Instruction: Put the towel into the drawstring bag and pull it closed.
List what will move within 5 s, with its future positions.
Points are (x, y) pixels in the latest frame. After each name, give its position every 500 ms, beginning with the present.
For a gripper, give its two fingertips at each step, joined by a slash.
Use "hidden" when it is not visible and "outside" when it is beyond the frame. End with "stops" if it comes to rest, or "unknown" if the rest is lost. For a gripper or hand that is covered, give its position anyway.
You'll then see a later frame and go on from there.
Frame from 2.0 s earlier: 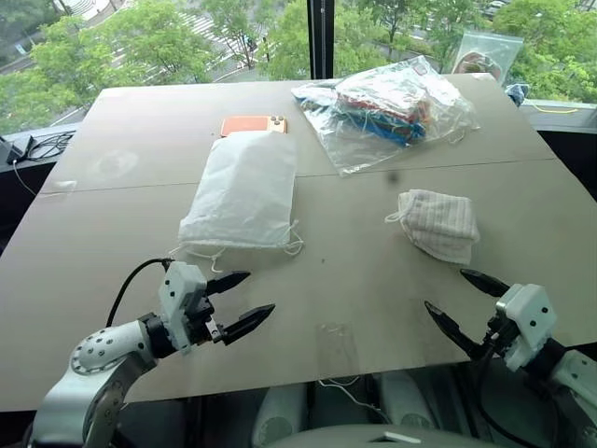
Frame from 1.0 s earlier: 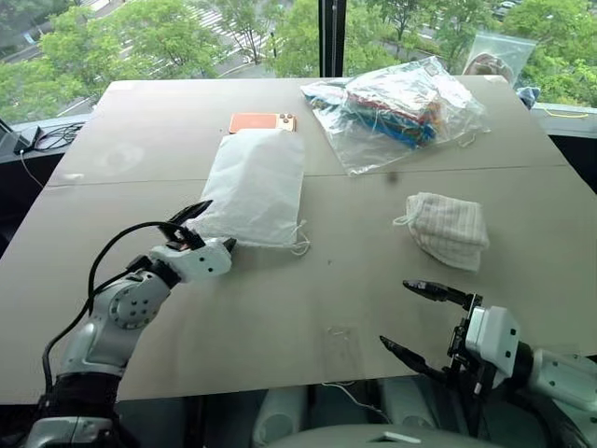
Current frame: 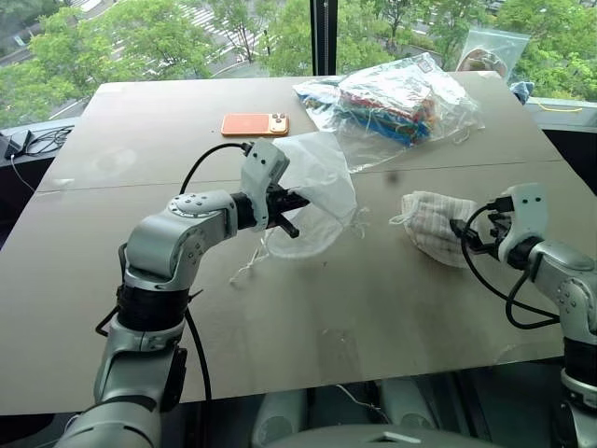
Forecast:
white drawstring bag: (310, 194) (308, 186) (323, 179) (328, 172) (323, 167) (313, 139) (310, 112) (307, 124) (298, 142) (306, 82) (319, 127)
folded pale striped towel: (443, 228) (428, 225) (355, 233) (337, 233) (334, 233) (347, 215) (346, 195) (347, 189) (340, 185) (339, 178) (361, 205)
left gripper: (308, 201)/(310, 203) (320, 185)/(321, 187) (340, 172)/(341, 175) (342, 178)/(343, 181) (335, 179)/(336, 182) (331, 196)/(332, 198) (335, 179)/(336, 181) (334, 193)/(334, 195) (326, 209)/(326, 211) (346, 161)/(346, 162) (331, 173)/(331, 175)
right gripper: (466, 228)/(450, 220) (437, 231)/(433, 228) (382, 224)/(361, 233) (361, 222)/(346, 228) (356, 224)/(346, 226) (362, 203)/(357, 204) (360, 190)/(357, 191) (358, 183)/(354, 185) (348, 179)/(343, 183) (343, 166)/(340, 169) (373, 191)/(369, 193)

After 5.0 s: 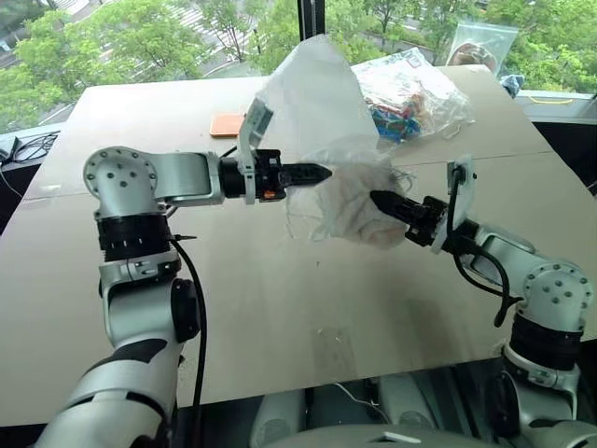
white drawstring bag: (319, 127) (314, 160) (306, 139) (298, 145) (288, 160) (283, 155) (301, 128) (315, 181) (309, 192) (298, 187) (298, 187)
folded pale striped towel: (361, 205) (341, 227) (342, 198) (329, 218) (322, 221) (313, 216) (338, 191) (344, 225) (335, 229) (325, 222) (321, 220)
left gripper: (331, 173)/(331, 175) (341, 212)/(341, 214) (340, 217)/(340, 218) (354, 199)/(354, 202) (323, 221)/(323, 223) (326, 215)/(326, 217) (343, 163)/(343, 165) (352, 205)/(352, 207) (345, 220)/(345, 222) (332, 211)/(332, 213) (328, 208)/(328, 210)
right gripper: (373, 191)/(369, 193) (345, 212)/(342, 214) (348, 180)/(344, 183) (331, 217)/(328, 220) (350, 220)/(329, 227) (329, 220)/(322, 222) (347, 200)/(344, 202) (355, 227)/(352, 228) (354, 222)/(344, 232) (357, 218)/(339, 239) (381, 204)/(357, 216)

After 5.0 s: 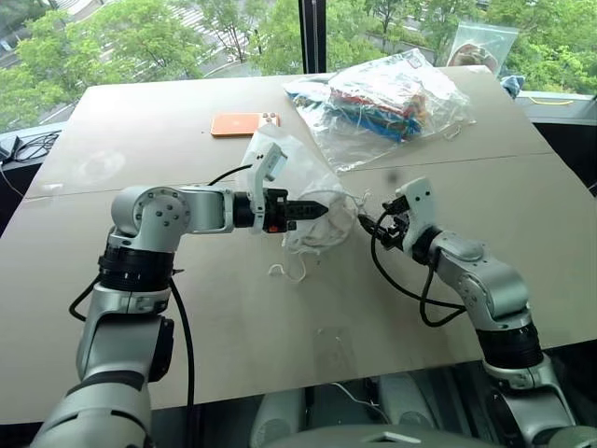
white drawstring bag: (298, 187) (294, 187) (292, 187) (288, 187) (288, 186) (309, 172) (300, 193) (303, 191) (310, 185) (341, 151) (363, 103)
folded pale striped towel: (321, 220) (319, 217) (318, 217) (312, 220) (316, 218) (329, 203) (332, 215) (342, 219) (346, 209) (358, 158) (360, 108)
left gripper: (328, 208)/(328, 210) (321, 204)/(321, 206) (319, 208)/(319, 210) (316, 209)/(316, 211) (313, 211)/(313, 213) (319, 198)/(319, 200) (295, 227)/(300, 234) (299, 268)/(308, 283) (301, 247)/(307, 260) (245, 148)/(248, 151) (174, 37)/(179, 38)
right gripper: (381, 204)/(357, 216) (376, 196)/(361, 204) (368, 189)/(353, 196) (356, 207)/(342, 217) (372, 187)/(368, 190) (388, 162)/(385, 165) (379, 168)/(377, 170) (378, 169)/(375, 172) (394, 159)/(391, 162) (463, 100)/(458, 103) (532, 35)/(523, 37)

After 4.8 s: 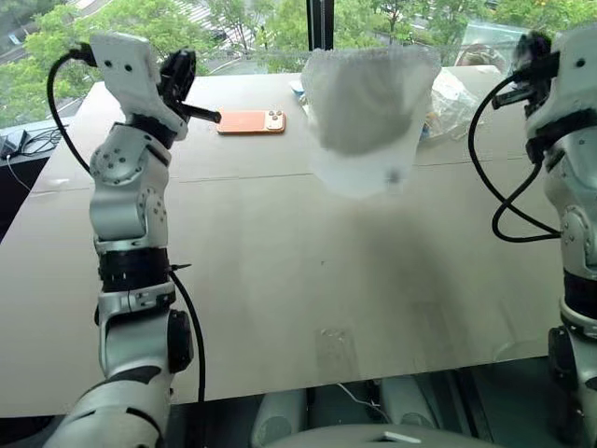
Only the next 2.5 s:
white drawstring bag: (367, 117) (357, 81) (341, 94) (305, 148) (290, 178) (293, 181)
left gripper: (189, 51)/(194, 53) (151, 15)/(157, 15) (122, 39)/(127, 40) (213, 152)/(217, 154) (264, 232)/(276, 242) (225, 259)/(254, 277)
right gripper: (532, 35)/(523, 37) outside outside (431, 176)/(422, 183) (418, 197)/(397, 222) (419, 223)/(389, 258)

